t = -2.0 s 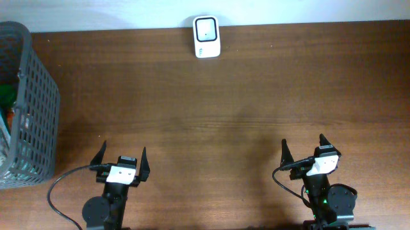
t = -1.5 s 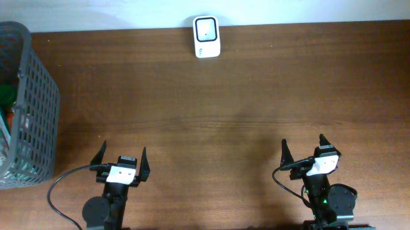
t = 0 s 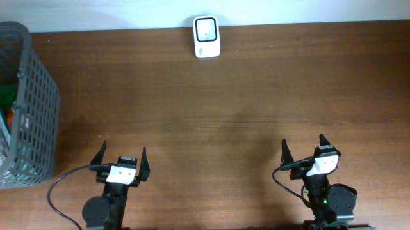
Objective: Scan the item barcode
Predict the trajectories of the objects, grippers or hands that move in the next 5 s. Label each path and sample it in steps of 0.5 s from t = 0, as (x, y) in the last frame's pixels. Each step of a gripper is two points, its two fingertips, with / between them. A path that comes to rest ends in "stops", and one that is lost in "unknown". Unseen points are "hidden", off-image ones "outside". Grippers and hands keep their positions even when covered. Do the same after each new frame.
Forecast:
large green 3M packet: (1, 128) (1, 128) (1, 128) hidden (1, 128) hidden hidden (130, 63) (218, 110) (227, 111) (224, 114)
robot's left gripper: (107, 142)/(142, 148) (109, 140)/(145, 147) (92, 78)/(131, 90) (27, 52)/(71, 43) outside (1, 140)/(14, 131) outside (131, 64)/(131, 64) (221, 103)/(221, 103) (222, 113)/(246, 105) (156, 27)/(196, 25)

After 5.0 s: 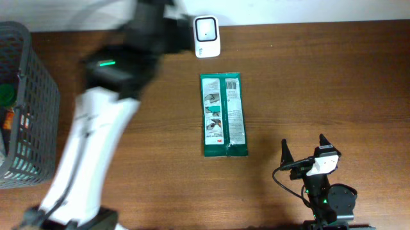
small pale teal pouch: (23, 163) (23, 163) (25, 163) (27, 155) (27, 152) (58, 115) (170, 106) (190, 122) stops
robot's left gripper: (156, 27)/(196, 25) outside outside/(17, 118) (12, 163)/(30, 146) (26, 162)/(28, 160) outside (174, 101)/(176, 101) (174, 102)/(204, 100) (1, 82)/(39, 55) outside outside/(6, 139)

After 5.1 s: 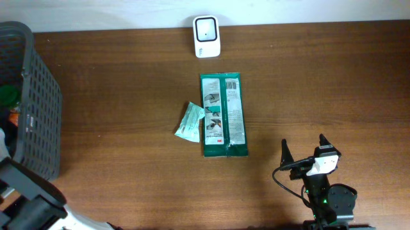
robot's left gripper: outside/(8, 141) outside/(10, 157) (5, 155)/(5, 155) outside (108, 77)/(108, 77) (161, 115)/(161, 115) (153, 112)/(173, 110) (38, 45)/(68, 31) outside/(6, 91) (9, 128)/(23, 113) (20, 133)/(34, 119)

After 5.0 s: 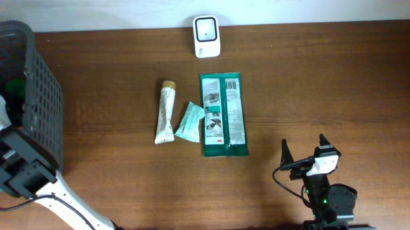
small orange packet: (23, 122) hidden hidden hidden hidden hidden (46, 124) (45, 126) (47, 128) (86, 124) (124, 120)
robot's left gripper: (20, 133)/(34, 119) (25, 130)/(31, 123) (20, 129)/(30, 119) (30, 125)/(31, 124) (2, 102)/(2, 102) outside/(7, 92) (32, 131)/(48, 116) (38, 128)/(45, 120) (41, 125)/(41, 125) outside (126, 87)/(126, 87)

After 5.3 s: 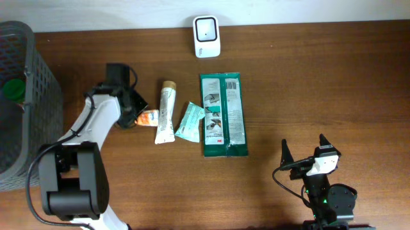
white tube with gold cap: (165, 112) (173, 112) (181, 111) stops
small orange packet: (147, 118) (155, 118) (162, 118) stops
jar with green lid: (17, 92) (17, 92) (17, 92) (17, 92) (17, 92) (17, 92) (17, 92) hidden hidden (61, 56) (148, 78)
robot's left gripper: (137, 113)/(137, 113) (163, 114)/(163, 114) (150, 114)/(152, 111) (82, 43)/(119, 30) outside/(13, 56) outside/(23, 73) (2, 96)/(33, 84) (12, 97)/(31, 89) outside (47, 46)/(69, 40) (146, 77)/(164, 77)

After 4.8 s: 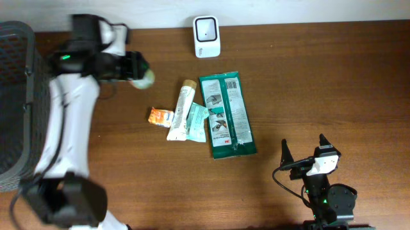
jar with green lid: (142, 76) (157, 81) (158, 87) stops
robot's left gripper: (126, 67)/(145, 65) (147, 75)/(165, 74) (145, 84)/(172, 81) (83, 75)/(118, 71) (129, 68)/(159, 69) (190, 79)/(197, 79) (217, 97)/(217, 97) (216, 109)/(216, 109) (214, 110)/(214, 110) (214, 111)/(214, 111) (217, 114)/(217, 114)
robot's right gripper: (284, 141)/(317, 136) (284, 141)/(317, 136) (284, 141)/(317, 136) (284, 141)/(317, 136) (282, 141)/(316, 129) (270, 111)/(296, 106) (270, 117)/(275, 118) (266, 111)/(270, 113) (249, 122)/(261, 127) (223, 120)/(229, 123) (233, 125)/(234, 126)

